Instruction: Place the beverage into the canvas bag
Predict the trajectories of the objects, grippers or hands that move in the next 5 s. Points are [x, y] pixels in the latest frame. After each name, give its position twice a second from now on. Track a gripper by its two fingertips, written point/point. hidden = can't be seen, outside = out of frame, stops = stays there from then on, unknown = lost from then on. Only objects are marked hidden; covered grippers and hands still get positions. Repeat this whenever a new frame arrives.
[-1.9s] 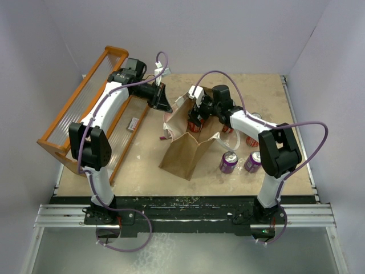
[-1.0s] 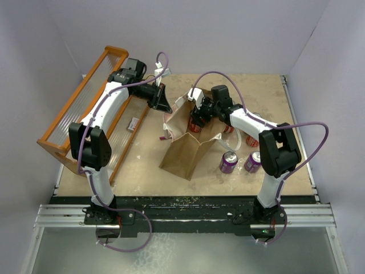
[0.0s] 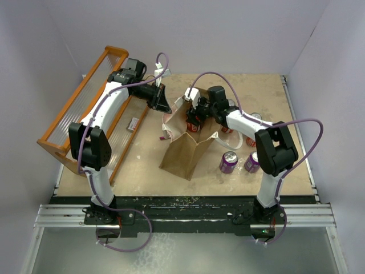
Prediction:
robot's right gripper: [186, 120]/[191, 109] [186, 121]/[190, 109] [186, 123]/[191, 110] [186, 120]/[192, 105] [186, 108]/[194, 91] [225, 85]/[241, 75] [227, 108]/[242, 103] [223, 118]/[238, 113] [222, 124]/[236, 118] [223, 121]/[236, 116] [224, 120]/[236, 115]

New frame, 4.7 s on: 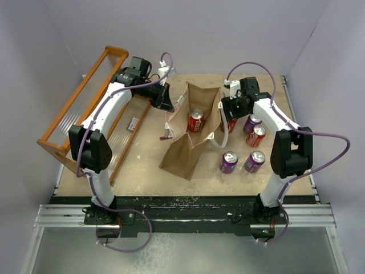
red cola can: [229, 122] [229, 122] [229, 122] [229, 122] [229, 122] [231, 121] [223, 114] [209, 105] [198, 102] [201, 121] [203, 125]
robot's right gripper: [225, 119]/[236, 115] [224, 120]/[237, 114] [224, 119]/[237, 114] [224, 119]/[237, 114] [225, 119]/[236, 114] [225, 119]/[237, 115] [236, 92]/[250, 86] [222, 69]/[237, 60] [194, 102]/[202, 92] [196, 120]/[200, 109] [199, 124]/[206, 114]

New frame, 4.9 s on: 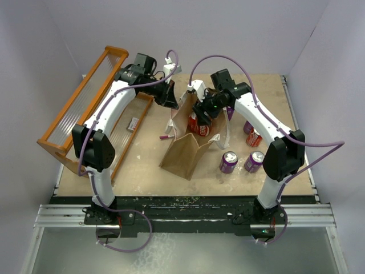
tan canvas bag: [192, 133] [192, 133] [193, 133] [196, 130] [198, 128] [201, 127] [203, 124] stops
red cola can: [194, 122] [193, 121] [192, 119] [193, 116] [193, 113] [193, 112] [194, 111] [195, 112] [194, 112] [194, 111] [199, 112]
red cola can: [204, 125] [199, 127] [199, 128] [202, 125] [204, 120] [207, 117] [208, 117] [207, 118] [206, 118] [203, 121] [199, 124]
robot's left gripper: [179, 107]/[179, 107] [179, 108]/[179, 108] [179, 109]/[179, 109] [177, 108]/[177, 108] [177, 112]/[177, 112] [178, 114]/[178, 114] [182, 105]/[182, 105] [185, 102]/[185, 103] stops
robot's right gripper: [199, 123]/[205, 112] [195, 124]/[202, 114] [194, 125]/[201, 116] [196, 118]/[205, 111] [198, 114]/[208, 109] [200, 110]/[211, 105] [200, 113]/[209, 105] [201, 118]/[208, 109] [200, 118]/[209, 107] [200, 117]/[209, 105] [198, 105]/[206, 92]

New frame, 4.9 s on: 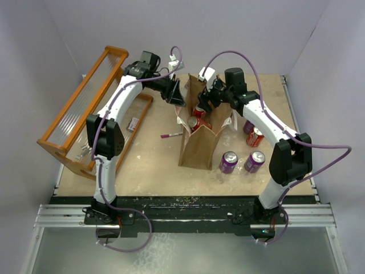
robot's left gripper: [183, 101]/[186, 105] [182, 100]/[185, 105] [180, 82]/[185, 95] [201, 99]/[199, 115] [210, 128]/[207, 140] [207, 146]/[203, 155] [203, 152]/[199, 159] [200, 158]/[196, 167] [203, 143]/[197, 158] [205, 128]/[201, 148] [188, 109]/[189, 130]
robot's right gripper: [198, 105]/[207, 93] [197, 102]/[205, 92] [197, 110]/[203, 101] [211, 89]/[220, 83] [222, 87]/[232, 81] [221, 102]/[229, 97] [221, 112]/[228, 108] [221, 121]/[227, 117] [219, 114]/[227, 107] [213, 101]/[224, 90] [198, 98]/[207, 86]

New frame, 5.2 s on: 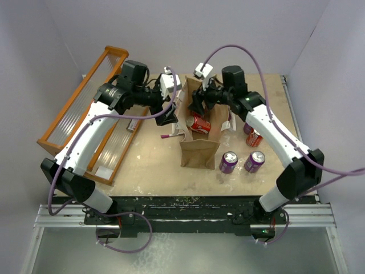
robot's left gripper: [171, 101]/[178, 120] [168, 98]/[178, 110] [171, 97]/[181, 107] [176, 98]/[183, 105] [181, 99]/[186, 104] stops
robot's right gripper: [188, 107]/[197, 95] [191, 116]/[201, 108] [193, 118]/[203, 110] [200, 114]/[208, 108] [212, 110]/[217, 107] [206, 109]/[211, 104] [201, 116]/[205, 112] [211, 112]/[214, 109] [206, 114]/[211, 109] [199, 118]/[209, 106] [199, 124]/[207, 114]

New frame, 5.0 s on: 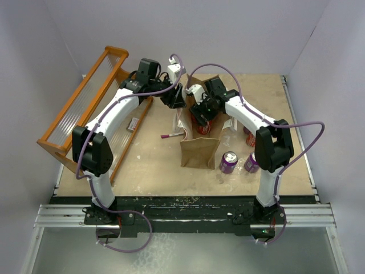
purple soda can: [252, 123] [252, 123] [252, 123] [252, 123] [252, 123] [252, 123] [252, 123] [252, 123] [252, 123] [253, 119] [254, 113]
robot's right gripper: [199, 124]/[207, 114] [199, 122]/[208, 113] [199, 119]/[208, 111] [199, 118]/[208, 110] [198, 118]/[208, 109] [198, 113]/[209, 102] [217, 90]/[232, 78] [248, 111]/[266, 106] [246, 123]/[262, 119] [245, 121]/[260, 118] [248, 116]/[260, 113]

